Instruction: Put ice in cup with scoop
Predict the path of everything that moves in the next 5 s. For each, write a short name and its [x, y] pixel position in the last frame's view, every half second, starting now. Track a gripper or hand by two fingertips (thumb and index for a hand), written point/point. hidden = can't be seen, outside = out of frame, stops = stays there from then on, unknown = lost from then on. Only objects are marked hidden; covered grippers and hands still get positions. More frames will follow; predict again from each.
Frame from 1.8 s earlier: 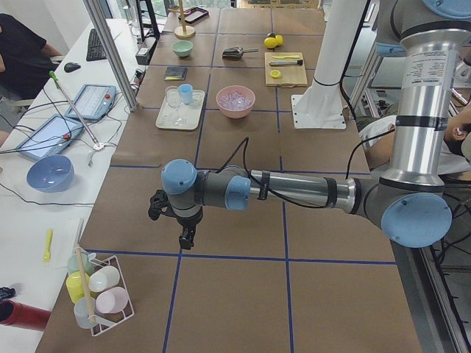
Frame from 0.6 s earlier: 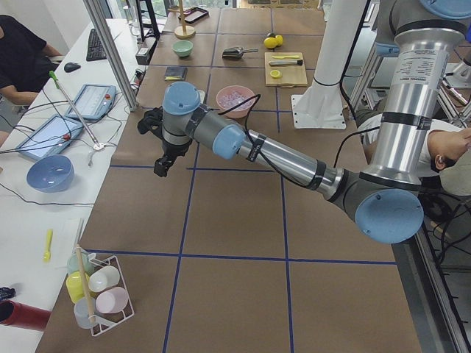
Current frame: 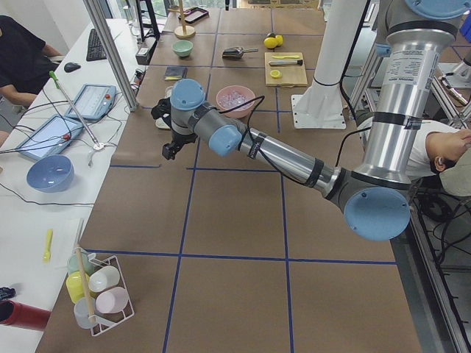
metal ice scoop: [236, 52] [236, 52] [236, 52] [236, 52] [236, 52] [236, 52] [234, 47] [229, 40] [221, 33] [218, 32] [216, 33]
human hand: [463, 139]/[456, 133] [461, 127]/[461, 121] [460, 115]/[465, 109] outside outside outside outside outside [431, 84]/[437, 76] [430, 91]/[437, 84] [429, 100]/[436, 93]
robot's left gripper: [172, 159]/[191, 144] [176, 148]/[197, 137] [175, 146]/[196, 137] [177, 145]/[198, 136] [177, 144]/[199, 135] [178, 143]/[199, 135] [178, 143]/[199, 134] [183, 141]/[204, 133] [200, 124]/[220, 119] [204, 114]/[223, 111] [209, 114]/[228, 109]
robot's right gripper: [228, 10]/[228, 5] [230, 22]/[231, 17] [239, 37]/[241, 33] [247, 52]/[249, 46] [250, 56]/[253, 49] [251, 58]/[253, 52] [252, 56]/[252, 54] [246, 47]/[247, 46] [239, 41]/[239, 39] [229, 35]/[228, 34] [222, 34]/[221, 33]

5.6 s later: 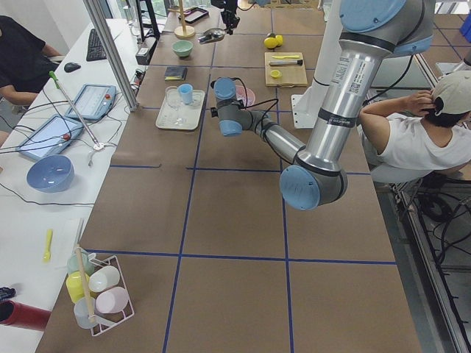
metal ice scoop: [214, 35] [223, 48] [225, 50] [228, 53] [231, 57] [234, 62] [235, 66] [235, 71] [237, 74] stops
human hand: [428, 111]/[435, 105] [430, 101]/[436, 88] [430, 100]/[436, 88] [430, 99]/[436, 87] [430, 97]/[435, 86] [429, 95]/[435, 85] stops
robot's left gripper: [219, 116]/[235, 111] [225, 115]/[243, 111] [230, 117]/[247, 114] stops
robot's right gripper: [231, 35]/[228, 34] [237, 43]/[234, 42] [238, 42]/[235, 41] [240, 44]/[236, 43] [243, 47]/[239, 46] [243, 47]/[240, 46] [242, 49]/[238, 48] [242, 52]/[238, 52] stops

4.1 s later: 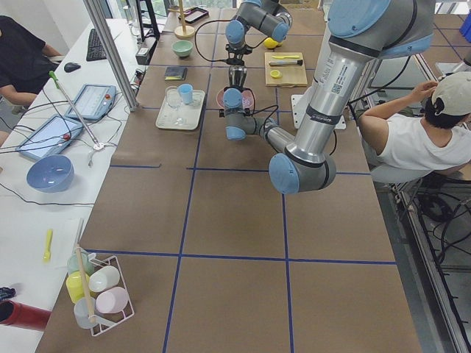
metal ice scoop: [237, 74] [238, 74] [239, 74] [239, 77] [239, 79] [240, 81] [240, 83] [239, 85] [238, 87] stops
human hand: [431, 93]/[438, 84] [431, 92]/[438, 84] [431, 92]/[437, 84] [429, 90]/[435, 84] [427, 92]/[434, 87] [427, 95]/[433, 90] [426, 92]/[433, 87] [426, 90]/[432, 83] [424, 95]/[429, 89] stops
robot's right gripper: [244, 55]/[240, 54] [245, 52]/[241, 51] [244, 52]/[241, 51] [243, 54]/[240, 54] [243, 55]/[240, 55] [244, 59]/[241, 59] [244, 61]/[241, 61] [244, 64]/[240, 64] [243, 67]/[239, 67] [242, 71]/[238, 71] [241, 75]/[238, 75]

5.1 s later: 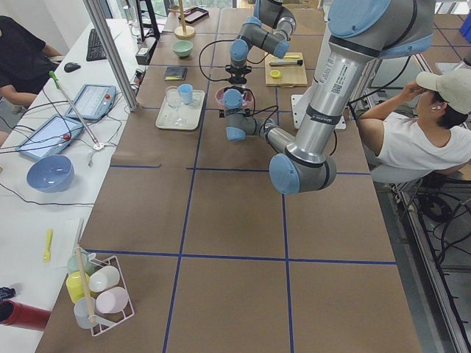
metal ice scoop: [236, 90] [236, 90] [235, 90] [233, 90] [232, 86] [231, 80] [228, 74] [216, 56] [203, 56] [191, 56] [193, 60]
robot's right gripper: [241, 75]/[238, 75] [242, 75]/[238, 75] [241, 77]/[238, 77] [241, 80]/[237, 80] [241, 78]/[238, 78] [241, 77]/[237, 77] [238, 71]/[234, 71] [232, 57]/[229, 56] [223, 44]/[220, 43] [210, 52]/[208, 50] [209, 60]/[207, 58]

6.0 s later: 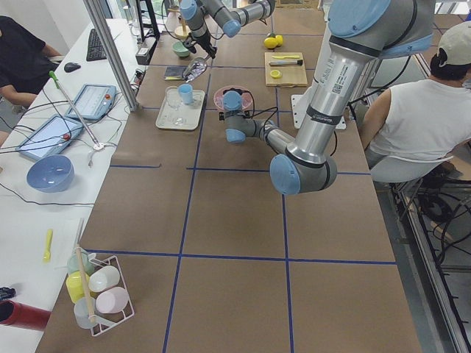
metal ice scoop: [197, 68] [196, 68] [196, 68] [197, 66] [202, 58] [206, 49] [206, 37] [205, 26] [205, 18] [206, 16] [209, 16]
robot's left gripper: [227, 119]/[243, 119] [227, 120]/[243, 119] [227, 120]/[243, 119] [227, 119]/[243, 118] [227, 119]/[243, 118] [222, 118]/[239, 118] [206, 121]/[225, 120] [178, 128]/[198, 128] [162, 143]/[181, 144] [163, 153]/[181, 148] [151, 156]/[170, 151]
robot's right gripper: [215, 58]/[213, 57] [215, 58]/[213, 56] [214, 58]/[212, 56] [214, 54]/[211, 52] [214, 51]/[211, 50] [223, 40]/[220, 39] [227, 35]/[225, 33] [227, 28]/[225, 26] [224, 17]/[222, 16] [225, 16]/[224, 14] [228, 17]/[227, 15]

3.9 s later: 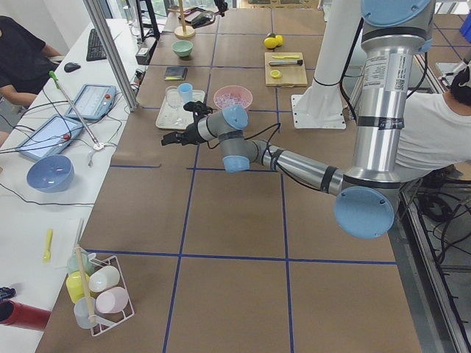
metal ice scoop: [205, 18] [206, 17] [208, 16] [213, 18] [220, 25] [229, 35] [237, 44] [238, 46] stops
robot's left gripper: [163, 142]/[182, 142] [163, 152]/[181, 148] [153, 155]/[171, 150] [151, 173]/[172, 165] [156, 189]/[176, 178] [158, 188]/[178, 177] [157, 186]/[177, 175] [157, 185]/[177, 174] [156, 185]/[176, 174] [156, 184]/[176, 173] [151, 192]/[171, 179]
robot's right gripper: [224, 18]/[223, 16] [224, 16]/[223, 14] [228, 17]/[227, 15] [232, 20]/[232, 18] [237, 32]/[237, 30] [246, 42]/[247, 40] [254, 47]/[254, 45] [255, 50]/[256, 49] [255, 51]/[256, 45] [248, 42]/[250, 35] [241, 23]/[240, 17]

